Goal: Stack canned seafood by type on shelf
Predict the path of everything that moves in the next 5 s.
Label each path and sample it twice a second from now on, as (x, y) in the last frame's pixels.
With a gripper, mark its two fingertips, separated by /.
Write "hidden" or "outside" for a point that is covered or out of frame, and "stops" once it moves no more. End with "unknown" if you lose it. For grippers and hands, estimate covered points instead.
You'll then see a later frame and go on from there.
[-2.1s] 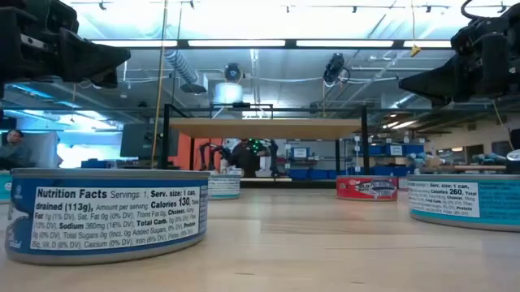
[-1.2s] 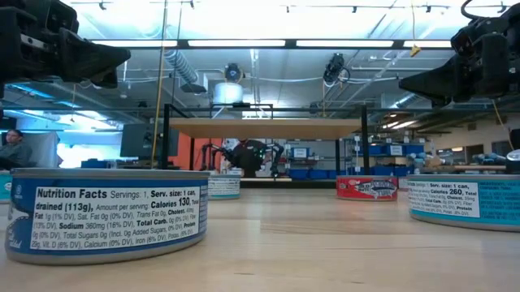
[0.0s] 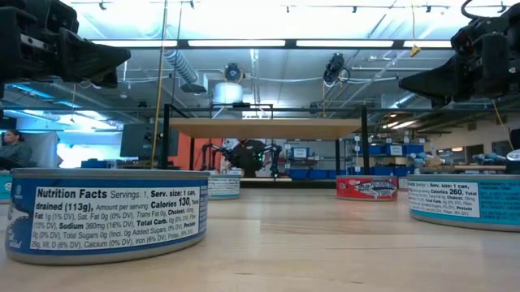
dark blue tuna can: (106, 215) (106, 215) (106, 215) (106, 215) (106, 215) (106, 215) (106, 215) (128, 209) (166, 200) (187, 197) (192, 196)
robot's left gripper: (128, 55)/(127, 54) (128, 55)/(127, 54) (128, 55)/(127, 54) (130, 56)/(128, 55) (129, 40)/(128, 39) (128, 30)/(127, 29) (128, 30)/(127, 29) (128, 30)/(127, 29) (127, 44)/(125, 43) (132, 61)/(130, 60) (139, 85)/(137, 84)
robot's right gripper: (399, 84)/(397, 86) (404, 37)/(402, 42) (398, 40)/(398, 40) (373, 31)/(373, 32) (316, 33)/(315, 34) (241, 50)/(240, 58) (182, 98)/(182, 100) (157, 176)/(158, 177) (195, 184)/(195, 185) (176, 106)/(178, 109) (237, 123)/(237, 126)

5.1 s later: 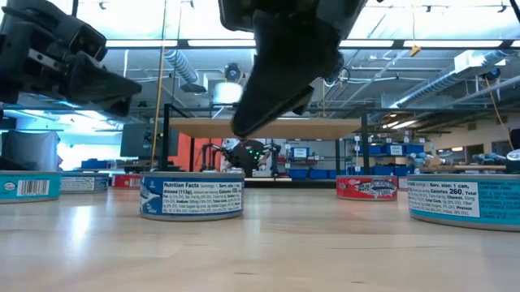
dark blue tuna can: (192, 196) (192, 196) (192, 196) (192, 196) (201, 191) (201, 167) (190, 163) (180, 182) (184, 208) (184, 208) (175, 208)
robot's left gripper: (138, 88)/(137, 87) (145, 91)/(143, 90) (159, 110)/(157, 110) (191, 163)/(189, 163) (209, 194)/(207, 194) (206, 196)/(204, 197) (201, 199)/(198, 200) (190, 193)/(187, 193) (179, 176)/(175, 175) (206, 186)/(203, 186) (198, 187)/(195, 186)
robot's right gripper: (245, 127)/(245, 133) (255, 156)/(254, 157) (238, 185)/(238, 185) (216, 177)/(216, 177) (214, 174)/(214, 174) (211, 133)/(211, 133) (205, 113)/(206, 114) (218, 137)/(219, 138) (230, 111)/(231, 115) (250, 146)/(249, 146) (226, 176)/(226, 176)

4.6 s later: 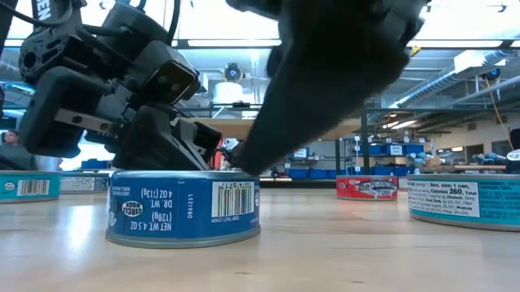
dark blue tuna can: (184, 208) (173, 208) (163, 208) (163, 208) (162, 204) (166, 177) (167, 160) hidden hidden hidden hidden
teal can with yellow picture: hidden hidden (214, 187) (214, 187) (214, 187) (215, 187) (210, 186) (195, 185) (181, 185) stops
robot's left gripper: (207, 185)/(204, 184) (199, 188)/(196, 188) (196, 198)/(193, 198) (201, 198)/(198, 198) (200, 195)/(197, 196) (200, 200)/(197, 200) (191, 204)/(188, 205) (182, 213)/(178, 214) (185, 167)/(182, 167) (97, 69)/(93, 67) outside
robot's right gripper: (250, 170)/(250, 170) (224, 174)/(224, 175) (223, 147)/(223, 147) (215, 172)/(215, 172) (186, 173)/(187, 174) (204, 128)/(204, 128) (191, 119)/(191, 119) (207, 140)/(207, 141) (209, 131)/(210, 131) (220, 109)/(222, 111) (193, 47)/(200, 71)

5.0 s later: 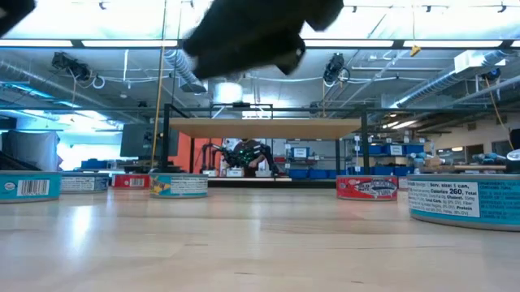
dark blue tuna can: hidden (2, 146) (39, 151) (82, 154) (108, 156) (108, 138) (166, 58) (243, 57) (280, 102) (297, 115) (307, 117)
robot's left gripper: outside outside outside outside outside outside (38, 58)/(33, 56) (105, 62)/(102, 61) (136, 71)/(135, 70) (182, 96)/(182, 95) (185, 90)/(185, 89)
robot's right gripper: (193, 47)/(200, 71) outside/(120, 4) outside/(116, 24) (122, 44)/(120, 74) (138, 115)/(128, 127) (129, 114)/(126, 125) outside/(167, 13) (256, 46)/(261, 54) (277, 95)/(284, 102) (296, 108)/(304, 114) (301, 111)/(311, 117)

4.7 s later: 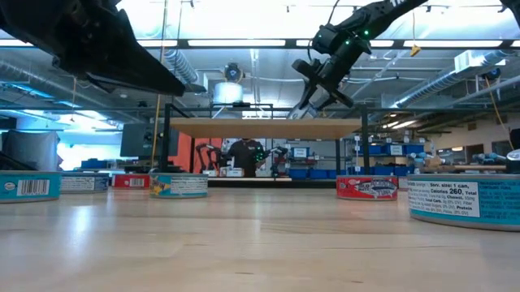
dark blue tuna can: (303, 117) (309, 117) (315, 117) (318, 118) hidden hidden hidden hidden hidden hidden hidden
robot's left gripper: (184, 92)/(184, 91) (186, 89)/(186, 89) (187, 86)/(187, 85) (187, 86)/(187, 85) (189, 82)/(189, 81) (202, 70)/(203, 69) (213, 73)/(214, 72) (209, 75)/(209, 75) (164, 86)/(164, 86) (178, 88)/(178, 88) (160, 98)/(160, 98)
robot's right gripper: (300, 110)/(308, 116) (304, 114)/(318, 122) (311, 108)/(323, 115) (319, 109)/(331, 114) (316, 105)/(320, 106) (312, 119)/(312, 120) (314, 112)/(315, 112) (299, 75)/(300, 75) (314, 78)/(314, 78) (356, 92)/(356, 92) (389, 67)/(388, 67)

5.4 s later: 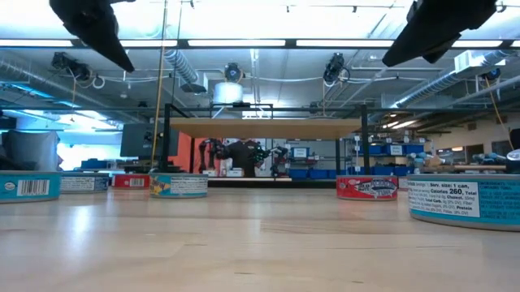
robot's left gripper: (132, 71)/(132, 71) (129, 80)/(129, 80) (129, 114)/(129, 114) (129, 148)/(129, 148) (134, 166)/(137, 166) (130, 168)/(136, 168) (134, 174)/(139, 174) (129, 176)/(129, 176) (126, 176)/(128, 176) (128, 176)/(128, 176) (123, 165)/(123, 165)
robot's right gripper: (385, 64)/(385, 64) (378, 68)/(378, 69) (378, 67)/(377, 67) (372, 70)/(371, 70) (372, 70)/(371, 70) (371, 70)/(371, 71) (370, 68)/(369, 68) stops

